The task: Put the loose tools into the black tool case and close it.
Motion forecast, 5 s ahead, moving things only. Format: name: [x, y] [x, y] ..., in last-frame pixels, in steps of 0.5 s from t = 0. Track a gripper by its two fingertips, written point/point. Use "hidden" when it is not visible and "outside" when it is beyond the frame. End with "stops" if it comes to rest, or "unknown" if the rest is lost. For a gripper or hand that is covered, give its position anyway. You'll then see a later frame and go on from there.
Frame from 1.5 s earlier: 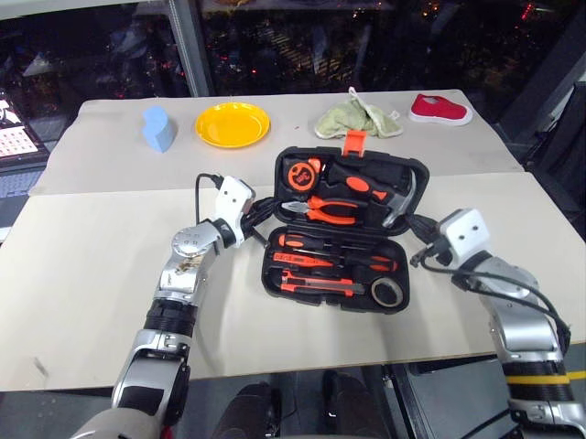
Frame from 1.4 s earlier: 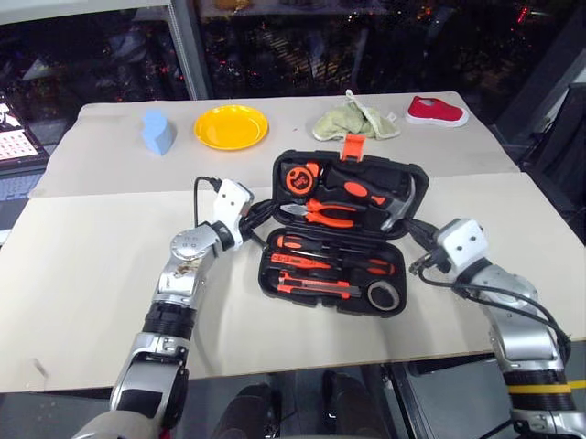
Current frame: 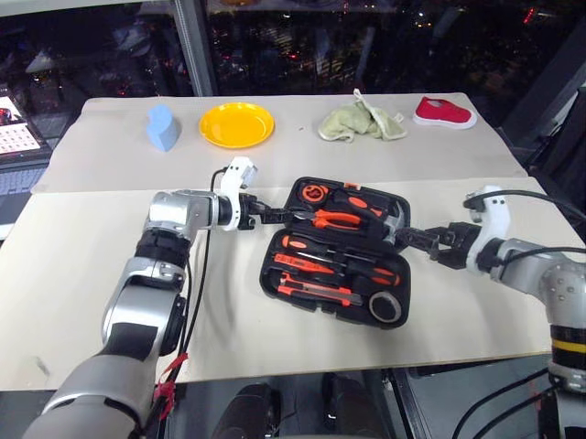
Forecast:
black tool case: [337, 252] [336, 251] [335, 250] [338, 248] [344, 241] [356, 226] [352, 241] [342, 253] [337, 274] [335, 290] [348, 285]
left gripper: [287, 211]/[295, 216] [293, 210]/[298, 215] [299, 209]/[300, 214] [297, 208]/[299, 213] [294, 203]/[296, 207] [292, 192]/[295, 196] [286, 204]/[289, 209] [277, 211]/[279, 216] [254, 209]/[266, 226] [252, 211]/[267, 232] [298, 226]/[300, 231]
right gripper: [395, 236]/[396, 230] [396, 237]/[397, 232] [396, 239]/[398, 233] [402, 234]/[404, 230] [409, 228]/[411, 223] [422, 218]/[425, 214] [419, 240]/[422, 237] [410, 261]/[415, 257] [404, 332]/[415, 308] [389, 376]/[401, 346] [369, 339]/[372, 334]

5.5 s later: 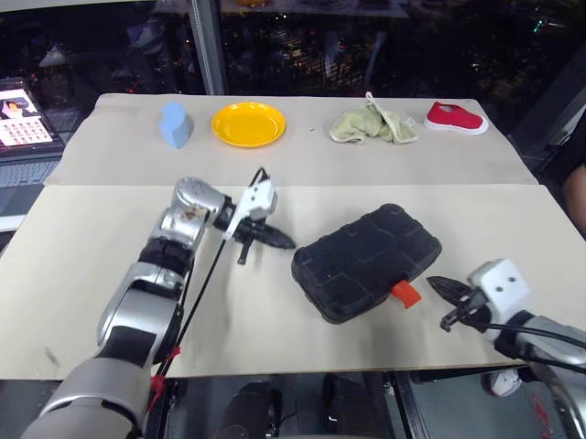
black tool case: [366, 263] [360, 262] [357, 262] [354, 260] [350, 258] [350, 257] [352, 258] [351, 258] [351, 258] [352, 258] [356, 259]
left gripper: [294, 243]/[296, 247] [345, 262]/[343, 267] [350, 261]/[347, 266] [352, 258]/[349, 262] [354, 257]/[351, 262] stops
right gripper: [426, 280]/[428, 277] [408, 283]/[410, 281] [390, 300]/[393, 297] [382, 300]/[385, 296] [379, 291]/[391, 284] [376, 293]/[401, 278] [375, 293]/[393, 280] [380, 293]/[388, 285] [376, 294]/[390, 282] [377, 290]/[391, 279] [382, 291]/[396, 280]

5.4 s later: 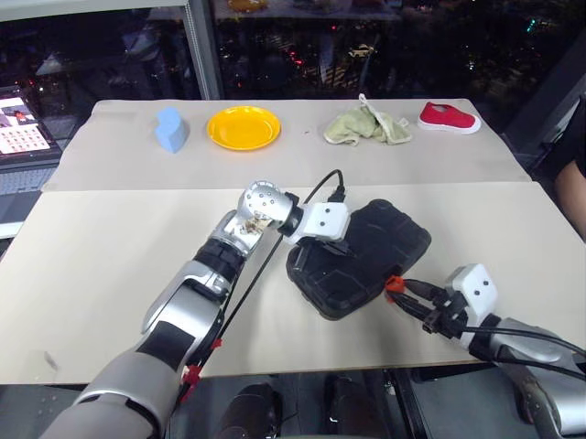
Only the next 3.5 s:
black tool case: [359, 259] [358, 259] [356, 259] [356, 259] [356, 259] [352, 258] [349, 257] [347, 256]
right gripper: [386, 292]/[401, 281] [391, 301]/[403, 292] [396, 313]/[407, 305] [382, 299]/[385, 296] [386, 297]/[389, 294] [383, 292]/[385, 288] [379, 286]/[381, 282] [376, 284]/[379, 280]

